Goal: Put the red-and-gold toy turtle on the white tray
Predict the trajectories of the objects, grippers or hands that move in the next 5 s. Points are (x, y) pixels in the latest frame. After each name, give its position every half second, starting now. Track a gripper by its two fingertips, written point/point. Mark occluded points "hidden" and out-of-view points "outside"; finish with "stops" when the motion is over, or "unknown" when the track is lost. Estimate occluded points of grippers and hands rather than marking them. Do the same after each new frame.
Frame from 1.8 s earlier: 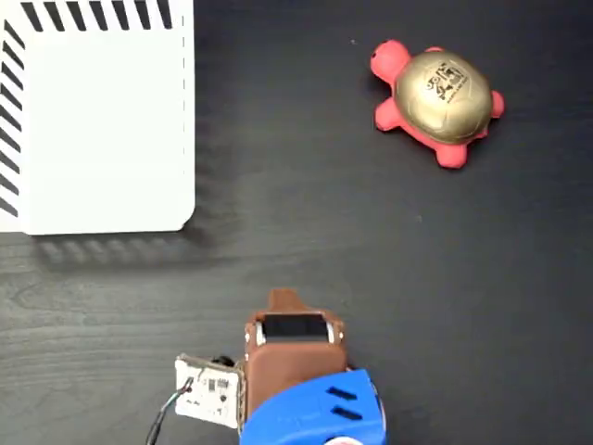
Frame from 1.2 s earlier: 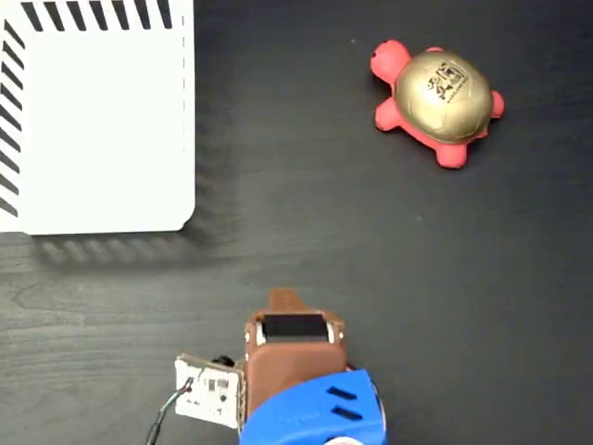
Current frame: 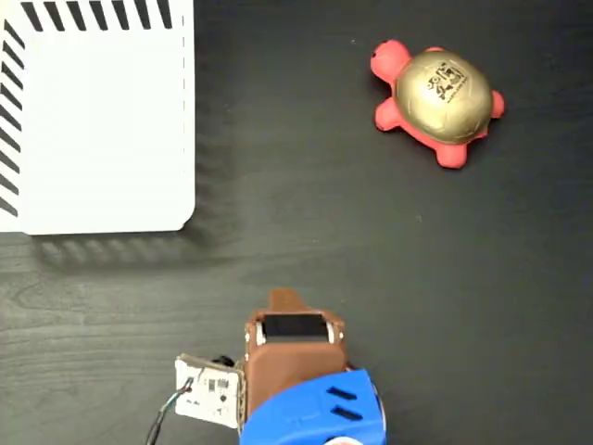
brown robot gripper: (283, 291)/(284, 302) (283, 291)/(284, 302) (283, 291)/(284, 302) (283, 291)/(284, 302) (283, 291)/(284, 302) (293, 265)/(292, 277) (302, 239)/(301, 252) (330, 193)/(327, 207) (410, 103)/(399, 144) (440, 68)/(419, 139) (448, 60)/(423, 139)

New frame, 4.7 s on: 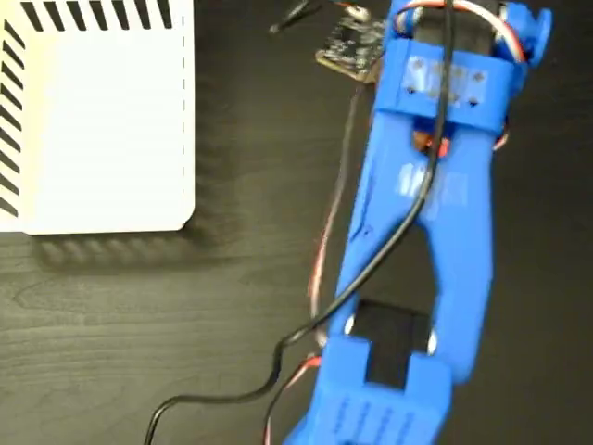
red-and-gold toy turtle: (437, 100) (437, 100) (433, 103) (426, 107) (434, 97) (360, 73) (243, 48) hidden hidden hidden (65, 76)
brown robot gripper: (443, 60)/(420, 139) (451, 61)/(426, 139) (448, 67)/(425, 140) (446, 75)/(427, 139) (456, 64)/(436, 130) (377, 40)/(369, 111) (226, 25)/(239, 101) (87, 66)/(113, 137) (71, 62)/(100, 130) (61, 52)/(102, 141) (63, 44)/(105, 141)

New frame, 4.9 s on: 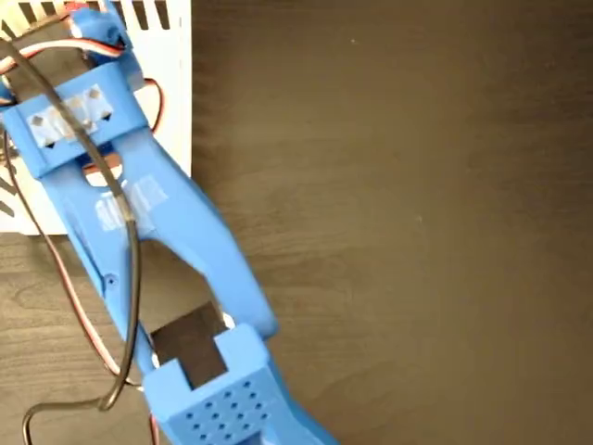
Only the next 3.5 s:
brown robot gripper: (63, 44)/(105, 141) (124, 43)/(154, 116) (195, 42)/(212, 87) (259, 159)/(263, 181) (273, 239)/(276, 256) (275, 282)/(276, 295) (267, 297)/(269, 308) (267, 297)/(269, 308)

